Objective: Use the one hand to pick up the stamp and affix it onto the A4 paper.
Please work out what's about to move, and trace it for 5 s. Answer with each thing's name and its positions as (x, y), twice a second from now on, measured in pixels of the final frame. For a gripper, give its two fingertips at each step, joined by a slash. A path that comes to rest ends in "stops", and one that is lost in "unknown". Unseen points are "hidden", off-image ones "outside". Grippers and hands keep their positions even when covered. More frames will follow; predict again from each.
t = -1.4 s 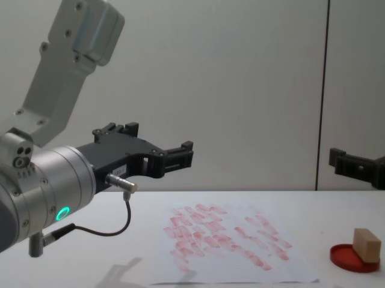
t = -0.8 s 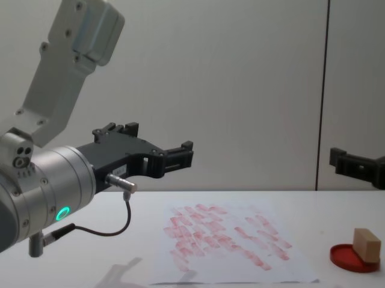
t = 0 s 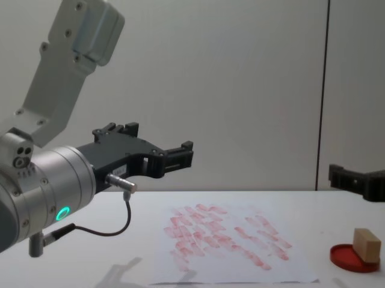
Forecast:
wooden block stamp: (367, 245) (367, 245) (367, 245) (367, 245) (365, 246) (365, 248) (366, 254) (362, 251) (347, 206) (305, 199) (263, 192)
round red ink pad: (355, 258) (355, 258) (355, 258) (355, 258) (353, 258) (354, 260) (355, 265) (352, 262) (342, 257) stops
robot's right gripper: (330, 174)/outside (333, 196)/outside (335, 213)/outside (344, 230)/(379, 232) (352, 237)/(364, 238) (353, 242)/(366, 242) (353, 254)/(366, 255) (347, 250)/(360, 250) (334, 196)/(346, 196) (293, 152)/(305, 150) (251, 187)/(262, 185)

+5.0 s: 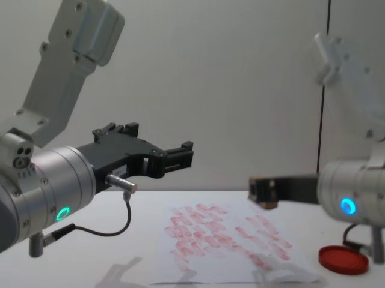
wooden block stamp: (263, 192) (238, 235) (226, 252) (224, 252) (229, 244) (261, 205) (293, 165) (325, 194) (350, 220) (350, 237) (350, 247)
white paper with red marks: (229, 241) (225, 241) (223, 241) (221, 241) stops
robot's right gripper: (251, 187)/(262, 185) (222, 243)/(233, 241) (210, 262)/(221, 260) (209, 273)/(219, 271) (211, 259)/(222, 257) (227, 196)/(238, 193) (282, 169)/(294, 167) (328, 201)/(341, 199) (336, 224)/(348, 223) (323, 235)/(352, 234) (313, 216)/(365, 212)

